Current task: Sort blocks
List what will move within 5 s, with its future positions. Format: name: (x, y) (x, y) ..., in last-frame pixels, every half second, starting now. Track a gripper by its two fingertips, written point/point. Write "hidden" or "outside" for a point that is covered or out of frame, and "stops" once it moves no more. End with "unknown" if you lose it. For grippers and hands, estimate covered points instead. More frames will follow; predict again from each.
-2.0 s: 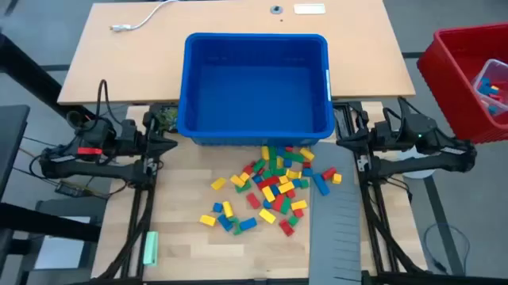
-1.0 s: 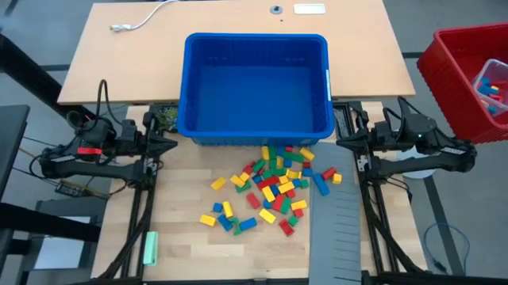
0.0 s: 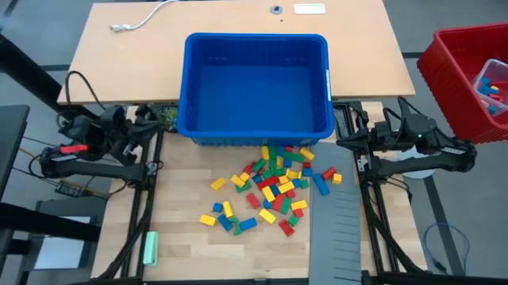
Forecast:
grey slotted divider: (335, 215) (335, 215) (335, 215) (335, 215) (335, 215) (335, 215) (335, 215) (335, 215) (335, 215) (332, 216) (320, 207)
grey slotted divider: (335, 215) (335, 215) (335, 215) (335, 215) (335, 215) (335, 215) (335, 215) (335, 215) (335, 215) (333, 215) (323, 206)
red rectangular block: (286, 227) (286, 227) (286, 227) (286, 227) (286, 227) (286, 227) (286, 227) (286, 227) (286, 227) (286, 227) (275, 226)
robot's left gripper: (167, 125)/(166, 126) (230, 164)/(230, 164) (255, 190)/(255, 190) (258, 200)/(258, 201) (255, 210)/(255, 210) (244, 225)/(244, 225) (245, 224)/(245, 224) (247, 220)/(247, 221) (249, 219)/(249, 219) (249, 218)/(249, 219) (254, 219)/(254, 219)
robot's right gripper: (336, 143)/(336, 142) (337, 138)/(337, 138) (352, 131)/(352, 131) (317, 194)/(317, 194) (308, 229)/(308, 229) (306, 237)/(306, 237) (290, 220)/(290, 220) (275, 196)/(275, 196) (304, 215)/(304, 215) (330, 239)/(330, 239) (305, 226)/(305, 226)

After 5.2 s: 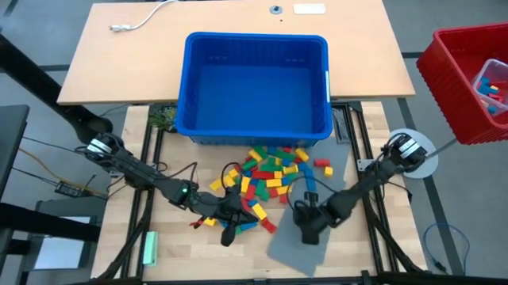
grey slotted divider: (312, 201) (305, 196) (299, 192) stops
red rectangular block: (268, 226) (248, 215) (231, 206) stops
yellow rectangular block: (259, 211) (247, 205) (237, 199) stops
robot's left gripper: (258, 221)/(258, 222) (262, 227)/(262, 227) (259, 225)/(259, 225) (262, 216)/(260, 226) (261, 221)/(257, 232) (257, 226)/(252, 235) (253, 226)/(247, 234) (254, 227)/(247, 234) (251, 232)/(245, 240) (257, 227)/(250, 234) (262, 226)/(257, 230)
robot's right gripper: (298, 217)/(298, 217) (279, 202)/(279, 202) (287, 208)/(287, 208) (289, 211)/(289, 211) (294, 202)/(294, 202) (300, 199)/(300, 199) (301, 203)/(301, 203) (298, 206)/(298, 206) stops

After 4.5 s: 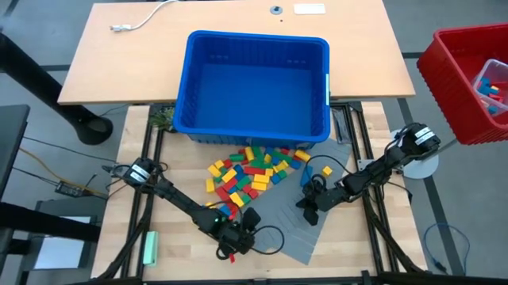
grey slotted divider: (297, 193) (299, 191) (301, 189) (302, 186) (302, 184) (304, 182) (304, 179) (293, 171) (285, 163) (281, 161) (278, 160)
grey slotted divider: (310, 196) (313, 192) (316, 189) (317, 186) stops
long blue block: (306, 176) (311, 172) (315, 169) (317, 164) (319, 160) (321, 157) stops
yellow cube: (327, 171) (332, 166) (335, 161) (337, 156) (338, 152) (339, 150) (339, 150) hidden hidden hidden hidden
robot's left gripper: (257, 227)/(250, 234) (262, 226)/(257, 230) (270, 222)/(267, 226) (274, 217)/(271, 222) (278, 218)/(278, 218) (286, 221)/(285, 221) (283, 213)/(283, 214) (267, 194)/(267, 194) (259, 179)/(259, 179) (260, 170)/(260, 171) (253, 163)/(253, 163)
robot's right gripper: (296, 205)/(296, 205) (295, 204)/(295, 204) (295, 206)/(295, 206) (291, 211)/(291, 211) (290, 213)/(290, 213) (300, 199)/(300, 199) (306, 193)/(306, 193) (316, 176)/(316, 176) (295, 169)/(295, 166) (295, 171)/(294, 157) (300, 166)/(299, 156)

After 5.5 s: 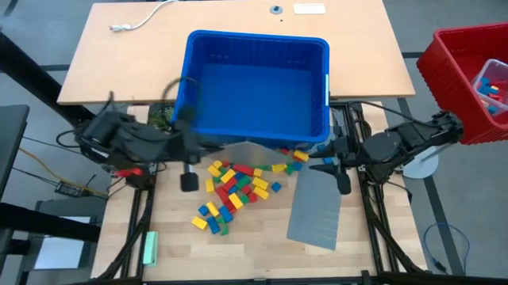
grey slotted divider: (252, 156) (237, 146) (229, 139) (228, 137) (226, 136) (226, 132) (225, 137) (214, 143) (210, 158) (205, 152) (200, 147)
robot's left gripper: (220, 145)/(221, 146) (192, 131)/(192, 131) (168, 125)/(168, 126) (163, 122)/(163, 122) (160, 120)/(160, 120) (157, 121)/(157, 121) (158, 125)/(157, 125) (167, 127)/(167, 127) (183, 145)/(183, 146) (181, 138)/(181, 138) (183, 146)/(183, 146)
robot's right gripper: (311, 166)/(311, 157) (312, 168)/(313, 161) (302, 161)/(305, 149) (297, 167)/(297, 154) (300, 154)/(302, 143) (300, 153)/(302, 144) (298, 155)/(299, 147) (300, 165)/(300, 157) (300, 165)/(300, 158) stops

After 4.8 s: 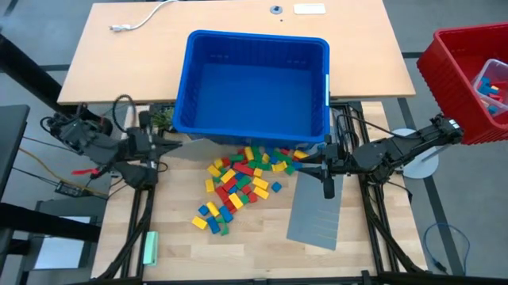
grey slotted divider: (202, 148) (197, 146) (195, 156) (195, 170) (194, 181) (192, 185) stops
grey slotted divider: (318, 184) (318, 184) (318, 184) (318, 184) (318, 184) (318, 184) (318, 184) (309, 191) (303, 194) stops
long blue block: (325, 154) (325, 154) (325, 154) (325, 154) (325, 154) (325, 154) (325, 154) (321, 162) (320, 166) stops
yellow cube: hidden hidden hidden hidden hidden (339, 150) (339, 150) (337, 160) (336, 166) stops
red rectangular block: (230, 206) (230, 206) (230, 206) (230, 206) (230, 206) (230, 206) (230, 206) (230, 206) (229, 204) (226, 200) (224, 197)
robot's left gripper: (183, 144)/(183, 145) (187, 151)/(187, 151) (197, 173)/(197, 174) (201, 187)/(201, 193) (201, 199)/(199, 207) (227, 202)/(227, 212) (262, 225)/(262, 234) (279, 240)/(279, 248) (269, 236)/(270, 245) (256, 224)/(258, 231) (255, 221)/(258, 227)
robot's right gripper: (298, 169)/(299, 161) (298, 168)/(299, 162) (298, 168)/(299, 162) (298, 169)/(299, 162) (299, 173)/(299, 167) (300, 207)/(299, 202) (317, 229)/(317, 226) (300, 238)/(300, 236) (281, 230)/(281, 229) (306, 240)/(306, 239) (307, 247)/(306, 239)

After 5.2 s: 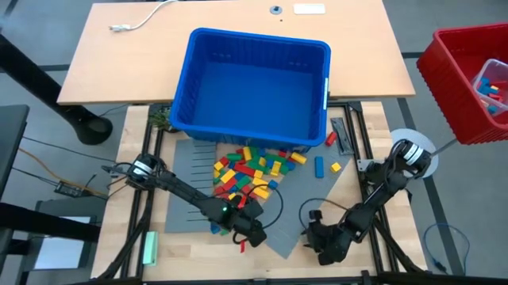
grey slotted divider: (301, 195) (301, 194) (302, 194) (301, 195) (301, 195) (299, 200) (296, 207) (295, 207) (296, 207) (287, 211) (275, 210)
long blue block: (319, 167) (319, 167) (320, 166) (319, 167) (319, 167) (317, 172) (315, 179) (315, 179) (315, 179) (313, 186) (306, 188)
yellow cube: (336, 168) (336, 167) (337, 166) (336, 168) (336, 168) (334, 173) (333, 180) (333, 180) (333, 180) (331, 190) (324, 194)
yellow rectangular block: (298, 158) (298, 158) (298, 158) (298, 158) (298, 158) (300, 159) (302, 162) (302, 162) (302, 162) (300, 168) (296, 169)
yellow rectangular block: (235, 199) (236, 199) (237, 199) (246, 207) (246, 207) (246, 207) (246, 207) (246, 207) (246, 207) (245, 205) (233, 200)
robot's left gripper: (256, 217)/(260, 223) (258, 218)/(262, 223) (261, 220)/(265, 225) (274, 235)/(277, 242) (273, 249)/(274, 255) (268, 256)/(269, 263) (265, 255)/(265, 261) (253, 253)/(255, 259) (256, 251)/(258, 256) (240, 245)/(243, 250) (233, 235)/(236, 239)
robot's right gripper: (304, 246)/(301, 236) (299, 241)/(296, 236) (300, 241)/(297, 237) (295, 245)/(293, 239) (297, 237)/(296, 231) (290, 250)/(290, 244) (294, 247)/(293, 243) (308, 203)/(309, 201) (314, 204)/(318, 198) (306, 223)/(308, 218) (294, 219)/(296, 216)

